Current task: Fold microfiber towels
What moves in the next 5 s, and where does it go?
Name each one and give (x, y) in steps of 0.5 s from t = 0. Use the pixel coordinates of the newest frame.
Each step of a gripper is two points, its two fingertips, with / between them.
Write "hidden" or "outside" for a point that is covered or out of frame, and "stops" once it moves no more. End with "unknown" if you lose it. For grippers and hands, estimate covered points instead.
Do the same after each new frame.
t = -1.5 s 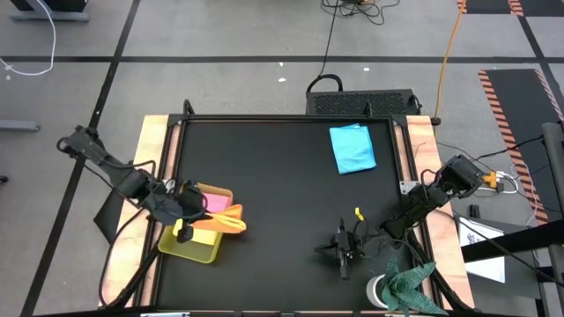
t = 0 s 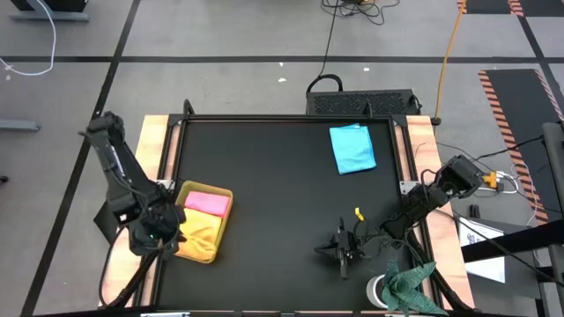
left gripper: (183, 235)/(181, 240) (182, 234)/(179, 240) (180, 233)/(177, 241) (179, 232)/(175, 241) (179, 235)/(174, 244) (181, 243)/(174, 247) (186, 242)/(179, 244) (198, 236)/(192, 241) (213, 231)/(211, 236) (221, 229)/(220, 232) (246, 222)/(244, 225)
right gripper: (315, 248)/(315, 251) (315, 248)/(315, 251) (315, 248)/(315, 251) (315, 248)/(315, 251) (314, 247)/(314, 250) (314, 247)/(314, 250) (314, 247)/(314, 250) (314, 247)/(314, 250) (314, 247)/(314, 250) (313, 239)/(313, 241) (336, 182)/(332, 191)

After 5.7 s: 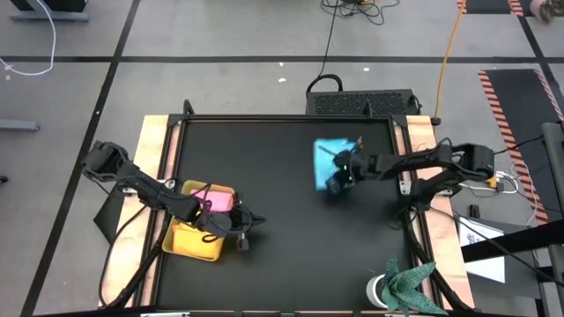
blue microfiber towel: (335, 164) (315, 187) (302, 207) (305, 207) (304, 207) (301, 210) (302, 211) (294, 220) (286, 229) stops
left gripper: (266, 219)/(265, 222) (266, 221)/(265, 224) (274, 224)/(273, 226) (273, 227)/(272, 230) (277, 225)/(276, 236) (293, 204)/(293, 221) (296, 204)/(296, 212) (291, 210)/(291, 214) (282, 216)/(282, 220) (279, 218)/(279, 222) (276, 220)/(275, 224)
right gripper: (336, 165)/(334, 170) (330, 180)/(330, 185) (306, 215)/(307, 218) (330, 202)/(329, 216) (324, 203)/(323, 217) (302, 203)/(302, 206) (302, 202)/(302, 205) (313, 200)/(313, 208) (321, 199)/(321, 210) (314, 200)/(314, 208) (307, 201)/(307, 205)

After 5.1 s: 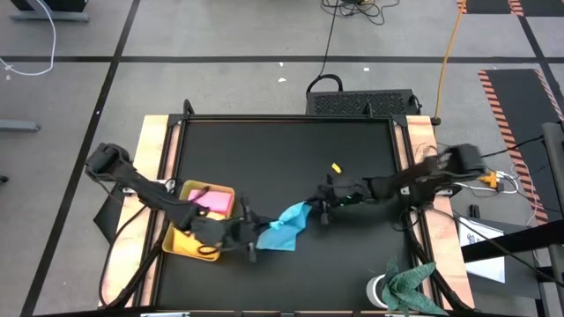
blue microfiber towel: (283, 229) (284, 240) (293, 259) (293, 235) (292, 209) (290, 206) (290, 206) (289, 208) (287, 209) (286, 212) (286, 218)
left gripper: (275, 220)/(274, 225) (248, 226)/(247, 230) (236, 240)/(235, 244) (265, 190)/(264, 194) (273, 161)/(273, 166) (269, 149)/(269, 162) (279, 157)/(274, 164) (272, 169)/(269, 175) (266, 182)/(264, 187) (260, 195)/(259, 199) (254, 213)/(252, 216)
right gripper: (306, 201)/(306, 204) (336, 230)/(337, 233) (357, 258)/(358, 262) (341, 203)/(341, 206) (336, 176)/(336, 179) (334, 180)/(334, 183) (332, 182)/(332, 185) (329, 190)/(329, 193) (326, 198)/(326, 201) (324, 208)/(324, 212) (322, 227)/(322, 230)

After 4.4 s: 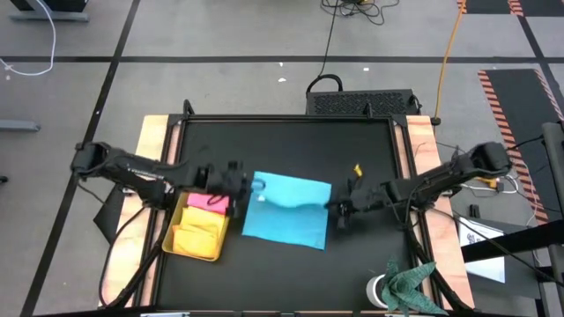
blue microfiber towel: (286, 210) (286, 216) (285, 222) (285, 227) (285, 227) (290, 224) (293, 225) (296, 229) (299, 233) stops
left gripper: (261, 192)/(260, 195) (255, 209)/(254, 213) (249, 227)/(247, 230) (245, 238)/(242, 245) (259, 206)/(256, 217) (280, 181)/(273, 191) (277, 182)/(271, 192) (274, 183)/(268, 195) (276, 185)/(270, 196) (278, 193)/(269, 201) (278, 194)/(270, 201)
right gripper: (324, 204)/(324, 208) (322, 223)/(323, 227) (321, 242)/(321, 246) (319, 255)/(321, 263) (317, 214)/(318, 225) (324, 223)/(327, 233) (316, 209)/(318, 220) (311, 205)/(314, 217) (311, 206)/(313, 219) (310, 193)/(305, 203) (314, 209)/(311, 213)

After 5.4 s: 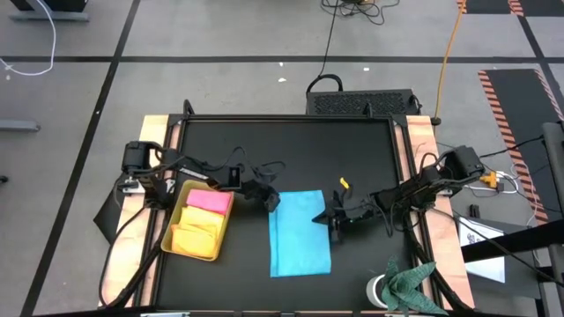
blue microfiber towel: (299, 233) (299, 233) (299, 233) (298, 233) (294, 231) (290, 227) (289, 225) (286, 225) stops
left gripper: (278, 194)/(270, 201) (277, 192)/(269, 200) (276, 195)/(271, 200) (274, 197)/(271, 199) (269, 194)/(266, 197) (263, 190)/(257, 194) (267, 200)/(261, 209) (273, 226)/(269, 235) (265, 238)/(259, 245) (266, 255)/(258, 262) (266, 261)/(261, 268)
right gripper: (314, 217)/(312, 221) (314, 218)/(312, 222) (314, 222)/(313, 225) (315, 224)/(314, 227) (315, 224)/(314, 227) (314, 224)/(313, 227) (307, 211)/(307, 215) (302, 188)/(301, 194) (308, 199)/(308, 208) (305, 237)/(309, 248) (301, 258)/(308, 267)

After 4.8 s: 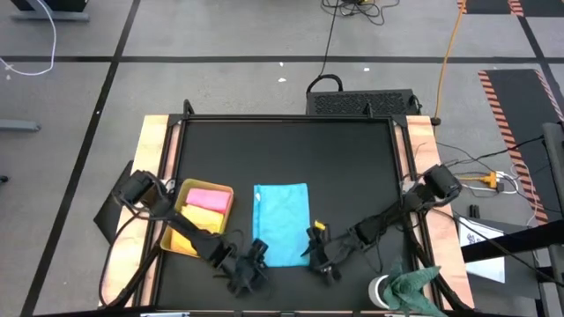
blue microfiber towel: (282, 225) (284, 225) (285, 228) (289, 228) (291, 224) (292, 222) (292, 221) stops
left gripper: (267, 264)/(261, 270) (264, 257)/(261, 263) (262, 259)/(261, 262) (265, 240)/(264, 243) (269, 214)/(268, 218) (270, 211)/(269, 214) (270, 208)/(269, 212) (270, 209)/(269, 213) (269, 211)/(268, 214) (272, 212)/(270, 216) (275, 214)/(272, 218)
right gripper: (300, 254)/(308, 266) (302, 262)/(308, 268) (308, 259)/(309, 262) (312, 238)/(312, 241) (311, 212)/(312, 215) (312, 206)/(312, 209) (311, 200)/(311, 204) (308, 198)/(308, 201) (306, 197)/(307, 200) (309, 203)/(310, 208) (312, 208)/(314, 215)

